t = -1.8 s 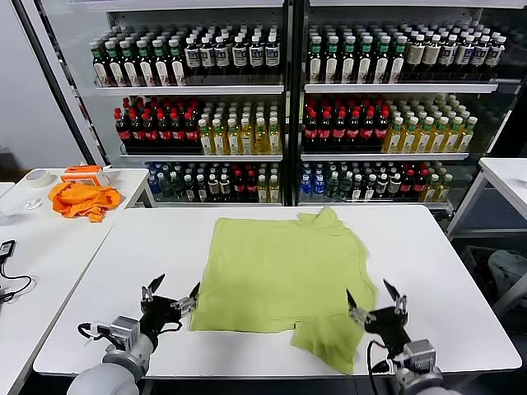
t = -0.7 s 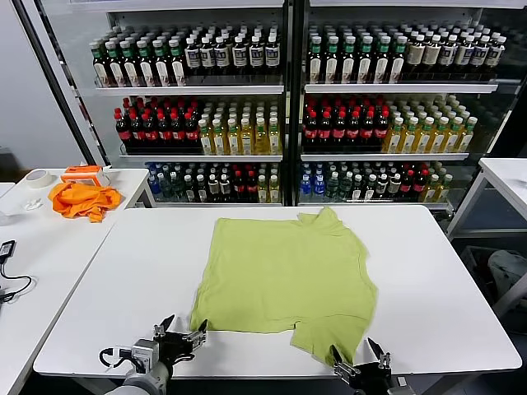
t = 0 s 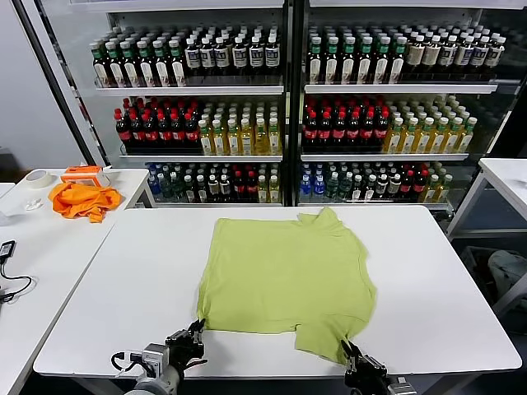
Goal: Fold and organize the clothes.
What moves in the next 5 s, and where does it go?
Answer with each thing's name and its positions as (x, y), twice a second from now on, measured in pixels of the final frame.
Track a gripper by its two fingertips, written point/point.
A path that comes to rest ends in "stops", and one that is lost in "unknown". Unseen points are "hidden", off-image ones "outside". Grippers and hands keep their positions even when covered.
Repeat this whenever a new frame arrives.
light green T-shirt: (287, 280) (288, 288) (289, 295) (289, 291) (289, 279) (288, 275) (288, 275) (288, 275) (288, 275) (288, 276) (285, 287)
robot's left gripper: (204, 323)/(205, 323) (197, 326)/(199, 327) (191, 332)/(193, 332) (202, 298)/(204, 298) (209, 280)/(210, 281) (208, 276)/(210, 277) (192, 269)/(207, 272) (190, 282)/(219, 290) (200, 296)/(217, 301) (209, 302)/(211, 303) (200, 317)/(201, 317)
robot's right gripper: (346, 348)/(344, 348) (356, 352)/(354, 352) (356, 352)/(354, 353) (356, 319)/(354, 319) (355, 304)/(353, 304) (352, 299)/(350, 299) (366, 291)/(350, 292) (388, 306)/(355, 308) (381, 314)/(359, 315) (368, 319)/(365, 320) (369, 331)/(367, 331)

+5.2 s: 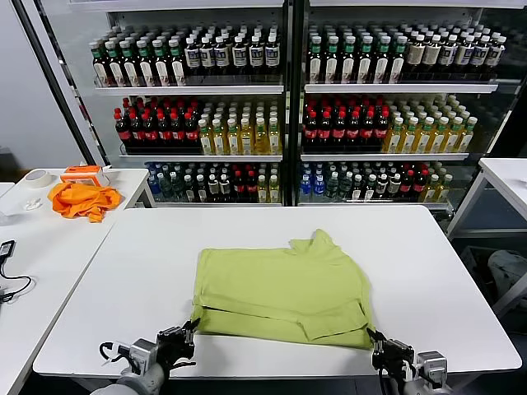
light green T-shirt: (284, 294) (282, 300) (282, 300) (282, 300) (282, 300) (282, 300) (282, 300) (280, 300) (278, 302) (278, 308) (278, 314)
robot's left gripper: (196, 322)/(198, 323) (179, 311)/(197, 317) (174, 272)/(205, 280) (187, 252)/(215, 259) (191, 245)/(217, 251) (190, 248)/(213, 253) (203, 254)/(211, 256) (207, 249)/(209, 249) (205, 251)/(206, 251) (207, 267)/(209, 267) (204, 274)/(205, 275)
robot's right gripper: (368, 338)/(365, 338) (384, 327)/(366, 330) (381, 266)/(348, 271) (351, 236)/(322, 238) (339, 231)/(312, 233) (335, 238)/(309, 239) (324, 243)/(313, 244) (321, 244)/(319, 244) (328, 249)/(326, 249) (331, 267)/(329, 267) (334, 280)/(332, 281)

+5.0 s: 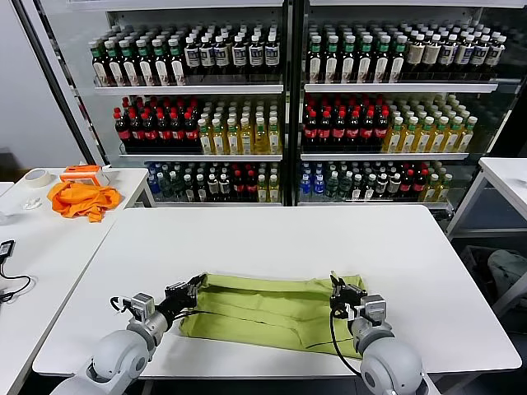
light green T-shirt: (278, 314) (279, 316) (281, 316) (281, 316) (281, 316) (275, 315) (232, 309) (202, 304) (221, 306) (223, 305) (225, 307)
robot's left gripper: (204, 274)/(205, 275) (202, 283)/(204, 283) (193, 280)/(205, 284) (183, 289)/(213, 293) (194, 295)/(208, 296) (201, 289)/(203, 289) (136, 271)/(138, 272) (154, 266)/(156, 267) (220, 275)/(222, 276) (244, 277)/(246, 277) (249, 273)/(263, 274)
robot's right gripper: (334, 280)/(332, 281) (335, 292)/(332, 292) (346, 295)/(332, 299) (384, 296)/(349, 301) (398, 295)/(361, 299) (399, 293)/(362, 297) (395, 289)/(359, 293) (397, 290)/(361, 294) (399, 294)/(363, 297) stops

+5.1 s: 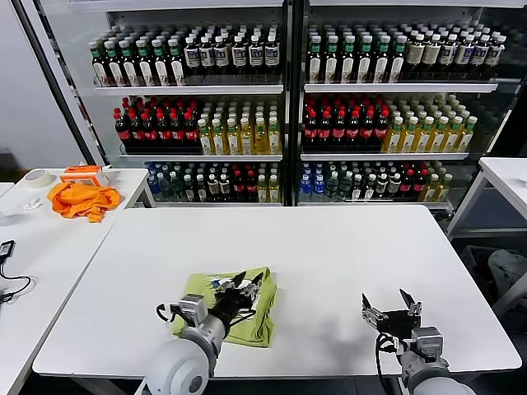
light green T-shirt: (226, 307) (226, 307) (226, 307) (226, 306) (214, 303) (156, 295) (126, 292) (202, 302) (212, 304) (222, 306) (225, 307)
robot's left gripper: (242, 271)/(260, 272) (181, 283)/(213, 284) (172, 294)/(204, 296) (183, 298)/(202, 298) (188, 298)/(191, 298) (106, 263)/(109, 263) (157, 274)/(160, 275) (239, 283)/(241, 283) (235, 260)/(255, 264) (143, 245)/(180, 252) (133, 254)/(170, 260)
robot's right gripper: (399, 293)/(363, 296) (399, 292)/(363, 296) (400, 295)/(363, 299) (400, 296)/(363, 300) (400, 293)/(364, 298) (403, 288)/(366, 293) (410, 291)/(374, 295) (415, 290)/(377, 294) (410, 285)/(372, 290) (336, 289)/(303, 297) (291, 301)/(260, 308)

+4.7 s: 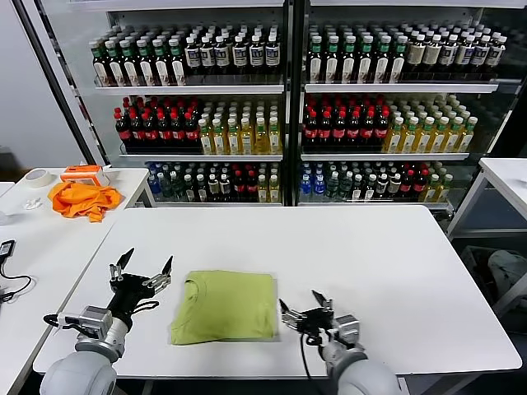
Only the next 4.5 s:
light green T-shirt: (226, 307) (225, 307) (225, 307) (232, 301) (258, 291) (289, 285) (298, 287) stops
robot's left gripper: (135, 248)/(172, 255) (136, 257)/(172, 264) (144, 264)/(180, 271) (144, 267)/(179, 272) (147, 266)/(182, 272) (157, 267)/(191, 274) (161, 264)/(195, 271) (179, 247)/(212, 256) (170, 232)/(203, 240) (167, 235)/(200, 242)
robot's right gripper: (312, 295)/(280, 302) (283, 303)/(253, 309) (268, 307)/(248, 309) (257, 304)/(254, 305) (288, 276)/(286, 276) (322, 276)/(320, 276) (335, 275)/(330, 278) (379, 253)/(355, 260) (409, 240)/(376, 248) (412, 234)/(377, 242)

